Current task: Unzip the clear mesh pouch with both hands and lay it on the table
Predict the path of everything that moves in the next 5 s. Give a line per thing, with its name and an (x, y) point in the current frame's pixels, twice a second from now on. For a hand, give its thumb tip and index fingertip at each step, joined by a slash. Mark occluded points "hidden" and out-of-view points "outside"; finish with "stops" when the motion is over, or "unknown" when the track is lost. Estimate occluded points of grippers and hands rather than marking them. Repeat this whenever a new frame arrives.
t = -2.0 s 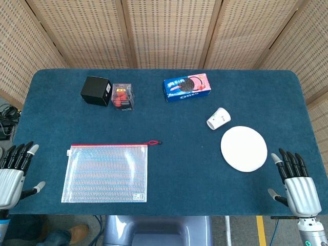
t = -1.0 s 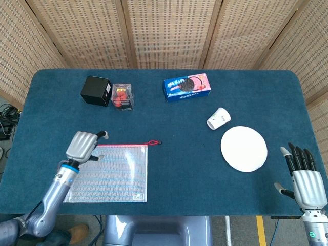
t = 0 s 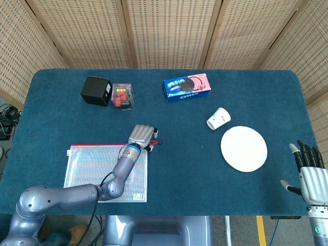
clear mesh pouch with red zipper: (107, 173) (107, 173) (107, 173) (107, 173) (108, 173) (113, 172) (120, 170) (124, 167) (125, 167) stops
left robot hand: (152, 147)/(156, 137) (154, 146)/(157, 138) (154, 145)/(156, 140) (153, 144)/(155, 141) (154, 143)/(156, 140) (156, 142)/(158, 140) (159, 140)/(162, 138) (159, 137)/(162, 135) (160, 138)/(163, 136) (161, 137)/(164, 135) (163, 138)/(166, 136)
right robot hand: (281, 181)/(291, 145) (281, 181)/(291, 145) (282, 181)/(292, 145) (282, 181)/(292, 145) (280, 179)/(288, 142) (262, 171)/(267, 134) (222, 164)/(222, 132) (189, 163)/(187, 140) (173, 157)/(174, 139) (163, 154)/(166, 138) (160, 150)/(164, 138)

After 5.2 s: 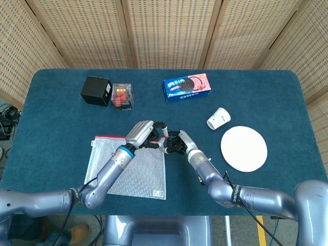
clear mesh pouch with red zipper: (127, 166) (129, 165) (129, 164) (132, 162) (138, 159) (143, 153) (148, 145) (153, 143) (155, 145) (156, 149) (155, 150)
left robot hand: (163, 138)/(167, 136) (163, 138)/(166, 136) (161, 136)/(163, 134) (155, 134)/(158, 131) (147, 130)/(149, 128) (131, 124)/(133, 122) (112, 118)/(114, 115) (103, 116)/(105, 113) (102, 119)/(103, 106) (100, 124)/(96, 95) (74, 129)/(66, 91)
right robot hand: (160, 148)/(164, 138) (163, 146)/(164, 140) (162, 145)/(163, 139) (163, 142)/(164, 136) (166, 137)/(168, 131) (173, 131)/(175, 126) (183, 126)/(184, 121) (189, 124)/(191, 119) (190, 127)/(195, 113) (192, 134)/(201, 107) (217, 144)/(221, 108)

